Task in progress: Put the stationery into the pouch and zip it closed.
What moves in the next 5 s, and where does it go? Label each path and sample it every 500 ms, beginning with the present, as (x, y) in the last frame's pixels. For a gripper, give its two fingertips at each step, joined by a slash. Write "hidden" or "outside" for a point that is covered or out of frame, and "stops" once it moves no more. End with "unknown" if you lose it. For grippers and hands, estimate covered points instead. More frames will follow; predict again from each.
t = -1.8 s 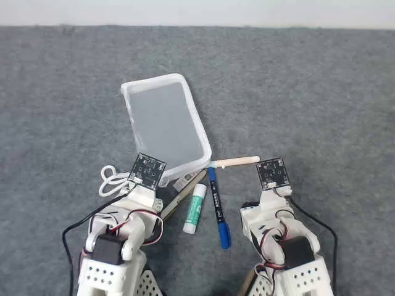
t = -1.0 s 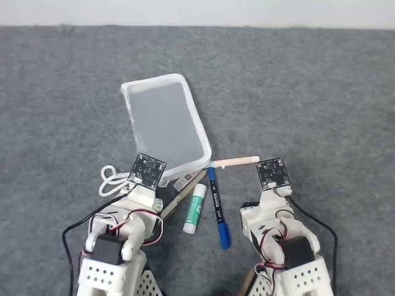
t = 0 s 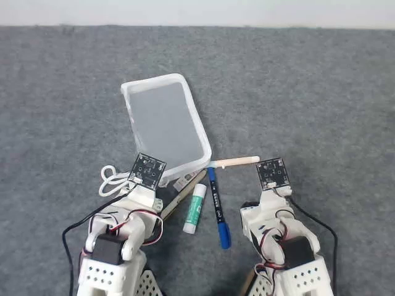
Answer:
left gripper: (139, 197)/(147, 200) (139, 197)/(147, 200) (139, 197)/(147, 200) (138, 195)/(145, 198) (123, 182)/(130, 183) (101, 167)/(109, 166) (98, 168)/(106, 167) (99, 167)/(118, 165) (90, 169)/(108, 166) (72, 169)/(88, 163) (65, 169)/(82, 163)
right gripper: (251, 205)/(257, 203) (251, 205)/(257, 203) (251, 205)/(257, 203) (251, 206)/(257, 205) (258, 204)/(265, 203) (273, 183)/(279, 183) (280, 152)/(285, 152) (252, 157)/(258, 155) (206, 169)/(215, 164) (170, 179)/(183, 170) (159, 182)/(172, 170)

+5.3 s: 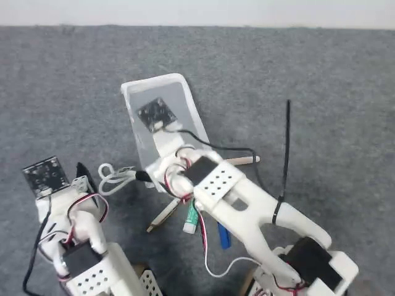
translucent white zipper pouch: (165, 128) (165, 128) (165, 128) (163, 127) (162, 127) (165, 126) (172, 119) (176, 115) (177, 112) stops
left gripper: (62, 170)/(78, 162) (62, 170)/(78, 162) (62, 170)/(78, 162) (62, 170)/(78, 162) (62, 170)/(78, 162) (62, 170)/(79, 162) (66, 167)/(87, 160) (76, 161)/(106, 157) (86, 156)/(125, 151) (99, 150)/(148, 147) (116, 145)/(167, 149)
right gripper: (153, 184)/(165, 170) (142, 190)/(154, 173) (141, 188)/(152, 171) (143, 184)/(150, 173) (145, 182)/(149, 175) (151, 172)/(156, 165) (162, 145)/(168, 139) (166, 135)/(174, 130) (167, 125)/(175, 121) (165, 119)/(173, 115) (162, 119)/(171, 114)

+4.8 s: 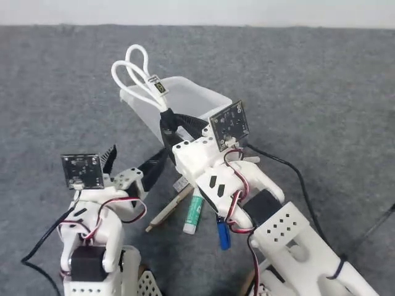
translucent white zipper pouch: (176, 111) (175, 112) (172, 114) (166, 116) (157, 118) (155, 118) (154, 117) (154, 117) (159, 115) (161, 117) (164, 119)
left gripper: (115, 145)/(167, 148) (118, 146)/(166, 150) (119, 145)/(159, 149) (117, 144)/(140, 147) (113, 145)/(118, 145) (110, 146)/(115, 145) (107, 147)/(112, 146) (107, 147)/(112, 146) (105, 146)/(123, 144) (105, 146)/(116, 144) (104, 146)/(125, 145)
right gripper: (164, 118)/(172, 113) (160, 120)/(169, 115) (155, 126)/(164, 122) (152, 131)/(161, 128) (160, 129)/(169, 125) (176, 117)/(184, 114) (183, 112)/(193, 109) (183, 112)/(193, 109) (189, 112)/(198, 109) (192, 115)/(201, 111) (192, 117)/(201, 113)

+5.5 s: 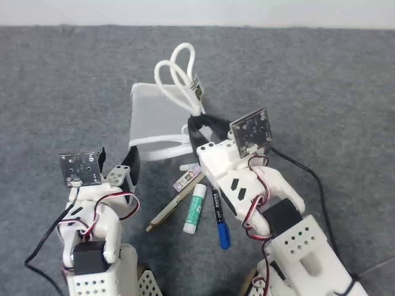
translucent white zipper pouch: (167, 120) (168, 123) (165, 133) (164, 138) (161, 141) (148, 140) (135, 139) (130, 139) stops
blue marker: (218, 208) (218, 208) (218, 208) (218, 208) (218, 208) (218, 208) (218, 208) (218, 208) (220, 208) (224, 207) (226, 204)
left gripper: (103, 147)/(135, 145) (103, 147)/(137, 144) (117, 146)/(131, 153) (118, 148)/(127, 154) (116, 150)/(122, 154) (102, 151)/(108, 154) (89, 152)/(96, 155) (85, 153)/(92, 155) stops
right gripper: (191, 118)/(201, 115) (187, 129)/(196, 125) (184, 139)/(193, 134) (182, 141)/(191, 135) (184, 142)/(201, 129) (198, 141)/(218, 131) (205, 153)/(223, 148) (204, 172)/(221, 166) (205, 180)/(219, 174) (207, 180)/(217, 175) (209, 178)/(216, 175)

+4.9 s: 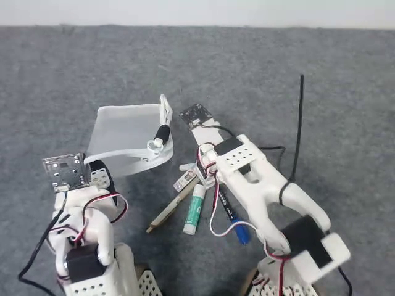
translucent white zipper pouch: (130, 139) (133, 138) (136, 131) (140, 126) (144, 120) (147, 117) stops
blue marker: (227, 207) (223, 197) (226, 187) (223, 176) (219, 164) (210, 148) (191, 127) (173, 107) (163, 101) (154, 99) hidden
left gripper: (85, 153)/(92, 155) (90, 145)/(96, 147) (88, 128)/(95, 131) (93, 122)/(100, 124) (98, 116)/(105, 118) (101, 112)/(109, 114) stops
right gripper: (209, 181)/(216, 176) (210, 170)/(217, 166) (216, 160)/(223, 157) (213, 148)/(221, 144) (211, 136)/(219, 132) (204, 123)/(213, 117) (189, 108)/(200, 101) (175, 94)/(187, 85) (161, 87)/(173, 79) (148, 83)/(159, 76) (149, 90)/(163, 80)

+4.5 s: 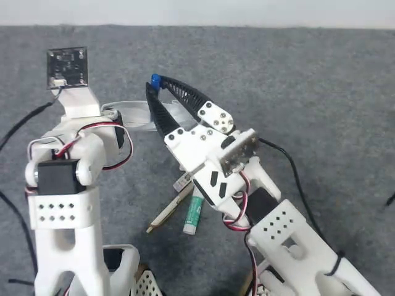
translucent white zipper pouch: (148, 117) (148, 117) (148, 117) (148, 117) (137, 116) (126, 116) (118, 115) stops
left gripper: (102, 112)/(110, 114) (102, 112)/(110, 114) (102, 112)/(110, 114) (102, 112)/(110, 114) (91, 113)/(99, 114) (80, 113)/(88, 114) (72, 115)/(79, 115) stops
right gripper: (148, 83)/(159, 76) (149, 90)/(163, 80) (150, 98)/(166, 84) (151, 105)/(169, 88) (167, 132)/(185, 119) (181, 157)/(199, 147) (190, 172)/(206, 162) (191, 177)/(208, 168) (192, 188)/(209, 182) (192, 193)/(208, 189) (193, 196)/(206, 193)

